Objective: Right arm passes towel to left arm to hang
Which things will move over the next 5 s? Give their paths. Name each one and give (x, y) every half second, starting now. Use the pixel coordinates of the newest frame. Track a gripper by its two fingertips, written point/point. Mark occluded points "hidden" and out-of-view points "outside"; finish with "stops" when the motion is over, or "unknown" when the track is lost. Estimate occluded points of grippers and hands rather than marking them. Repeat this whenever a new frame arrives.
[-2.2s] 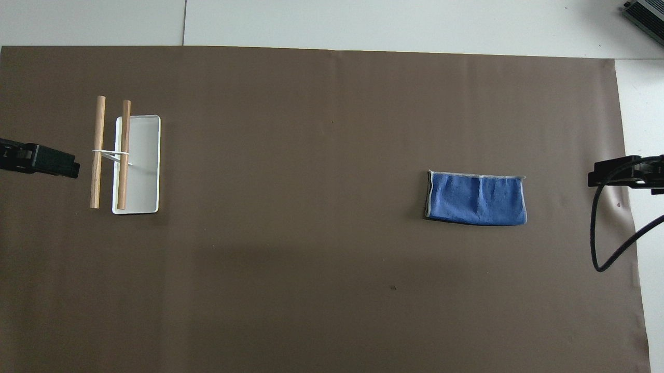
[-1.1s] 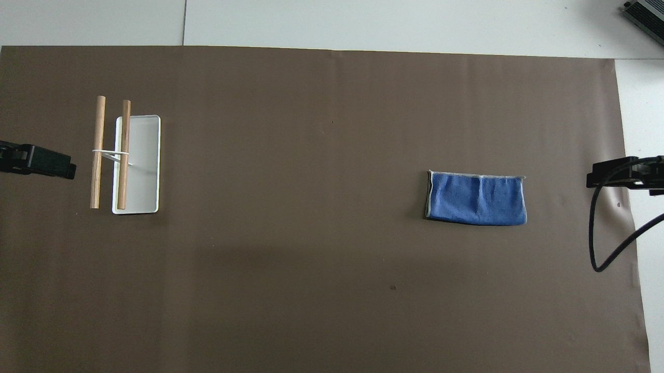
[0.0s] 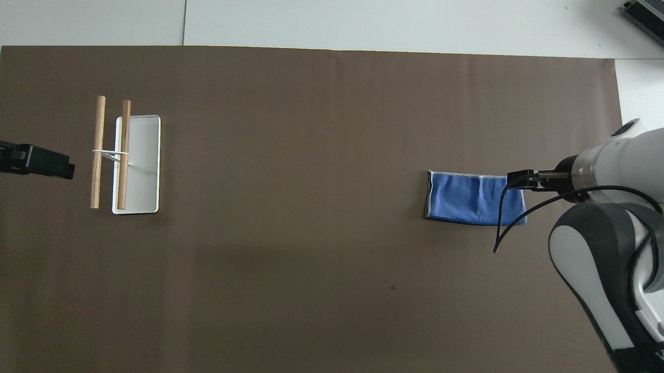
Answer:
blue towel: (476, 198) (476, 198) (476, 198) (477, 197) (477, 196) (471, 189) (443, 168) (397, 151) (342, 146) (310, 142) (308, 142)
robot's left gripper: (68, 171)/(7, 166) (68, 171)/(7, 166) (68, 171)/(7, 166) (68, 171)/(7, 166) (68, 171)/(7, 166) (67, 171)/(7, 166) (68, 171)/(7, 166) (74, 169)/(14, 163) (149, 150)/(98, 161) (233, 135)/(202, 178) (282, 128)/(275, 183)
robot's right gripper: (556, 186)/(511, 183) (516, 191)/(477, 189) (499, 198)/(463, 196) (496, 203)/(461, 202) (482, 201)/(471, 200) (484, 189)/(482, 189) (455, 171)/(453, 170) (405, 151)/(403, 151) (353, 140)/(352, 139) (322, 139)/(321, 137) (322, 139)/(321, 137)

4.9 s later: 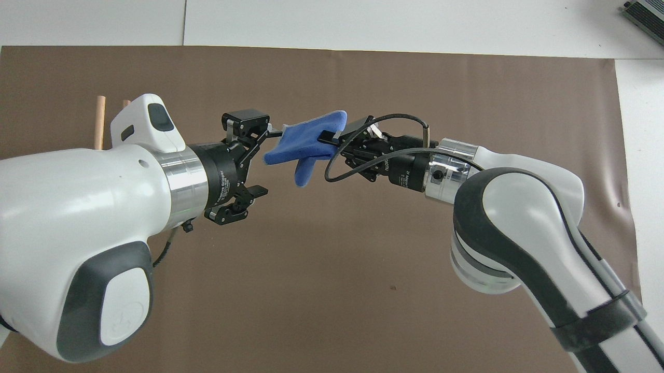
blue towel: (308, 142) (308, 142) (311, 140) (297, 138) (228, 136) (165, 135) (118, 134) (98, 131) (121, 132) stops
robot's left gripper: (274, 131)/(262, 185) (289, 124)/(287, 164) (291, 139)/(290, 140) (280, 134)/(280, 135) (215, 116)/(215, 117) (141, 109)/(142, 110) (72, 112)/(72, 113) (29, 116)/(35, 125) outside/(19, 144) (26, 90)/(29, 133) (80, 74)/(69, 112)
robot's right gripper: (321, 139)/(321, 137) (322, 139)/(321, 137) (323, 137)/(323, 135) (330, 138)/(326, 128) (390, 140)/(362, 123) (457, 127)/(418, 123) (491, 128)/(444, 124) (581, 140)/(526, 130) (641, 177)/(581, 165) (645, 179)/(587, 167) (639, 179)/(581, 169)

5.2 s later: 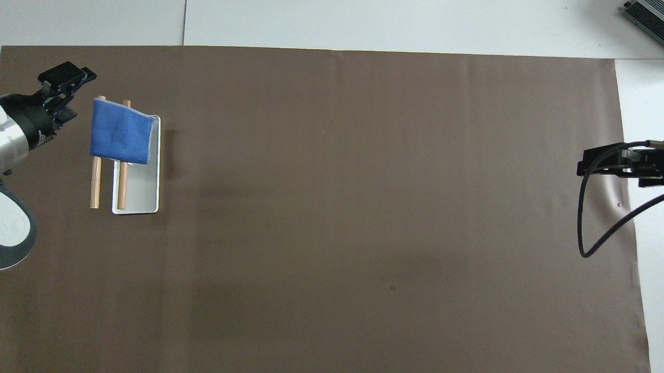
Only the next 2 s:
robot's left gripper: (89, 73)/(70, 108) (80, 57)/(37, 82) (89, 83)/(32, 92) (72, 163)/(8, 161) (73, 174)/(10, 172)

